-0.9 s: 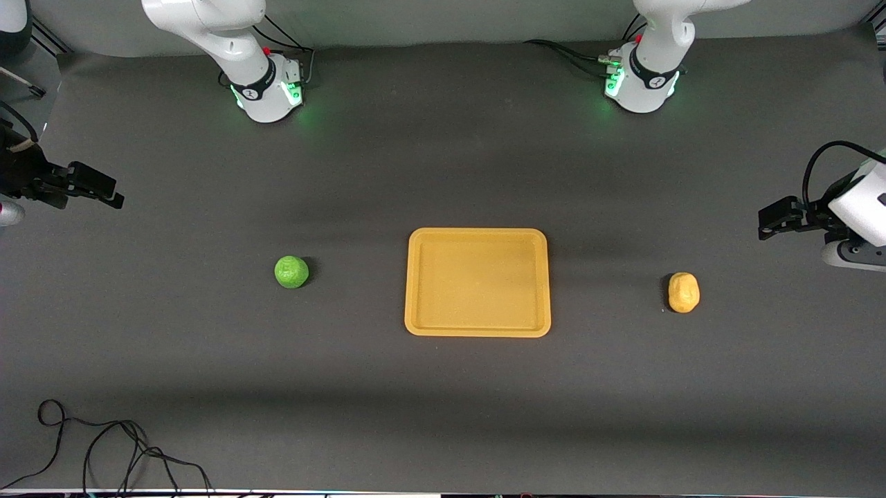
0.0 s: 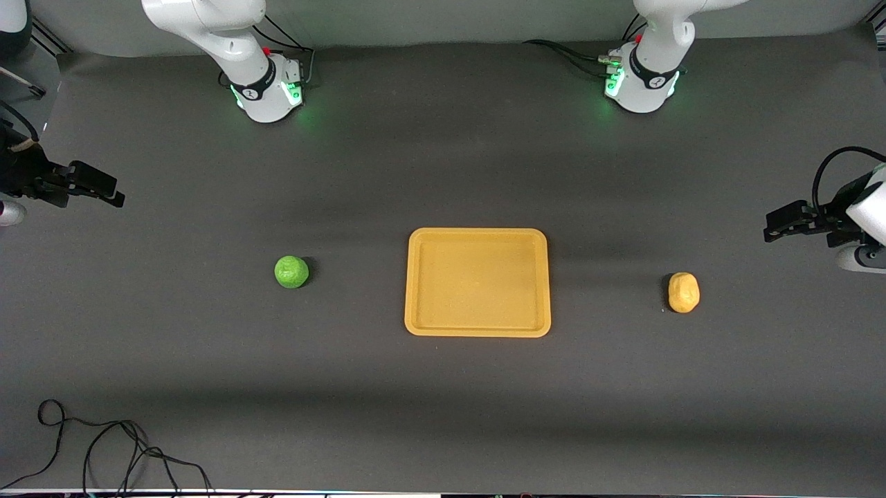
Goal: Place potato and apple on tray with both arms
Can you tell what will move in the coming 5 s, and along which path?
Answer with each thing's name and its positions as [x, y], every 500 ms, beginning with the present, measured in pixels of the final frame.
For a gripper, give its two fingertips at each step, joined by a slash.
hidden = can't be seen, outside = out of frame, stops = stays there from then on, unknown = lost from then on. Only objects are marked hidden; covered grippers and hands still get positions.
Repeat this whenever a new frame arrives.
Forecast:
yellow potato: [684, 292] [684, 292] [684, 292] [685, 292] [687, 291] [644, 292] [589, 286] [534, 279] stops
robot's left gripper: [769, 236]/[828, 241] [735, 263]/[783, 267] [697, 292]/[732, 295] [669, 293]/[705, 295] [678, 290]/[700, 291] [625, 288]/[650, 290] [534, 274]/[557, 276] [517, 271]/[539, 273] [519, 272]/[540, 274] stops
robot's right gripper: [69, 202]/[121, 202] [68, 202]/[120, 202] [68, 202]/[119, 203] [68, 203]/[119, 203] [68, 203]/[119, 203] [94, 198]/[146, 195] [167, 182]/[216, 174] [206, 233]/[251, 227] [256, 261]/[295, 258] [265, 263]/[301, 261] [270, 270]/[305, 269]

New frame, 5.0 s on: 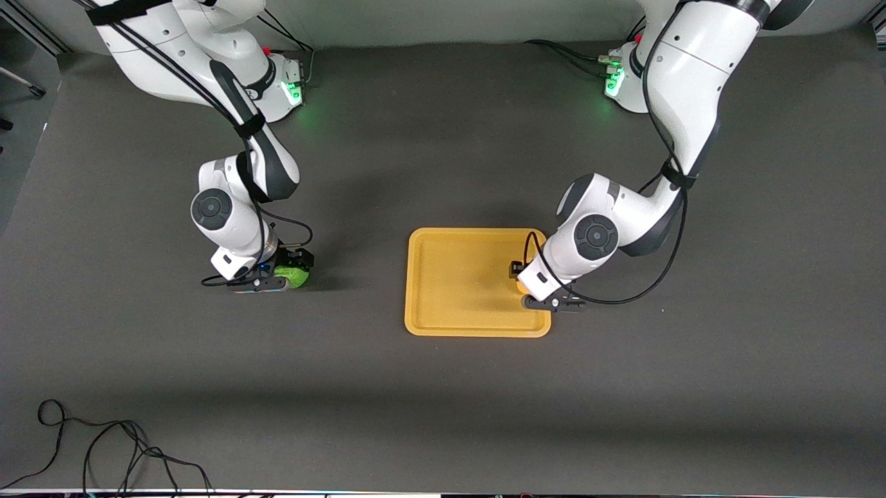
green apple: [291, 271] [284, 277] [257, 249] [327, 217] [447, 221] [478, 246] hidden hidden [472, 286] stops
robot's left gripper: [517, 277]/[544, 279] [536, 282]/[576, 284] [691, 287]/[741, 285] [742, 259]/[796, 263] [744, 254]/[800, 261] [751, 256]/[807, 265] stops
robot's right gripper: [270, 270]/[305, 269] [273, 279]/[299, 278] [222, 246]/[255, 244] [304, 217]/[340, 218] [453, 202]/[486, 208] [461, 261]/[489, 267] [454, 283]/[481, 289] [456, 281]/[485, 288] [430, 267]/[471, 280] [292, 236]/[345, 245] [141, 232]/[195, 234]

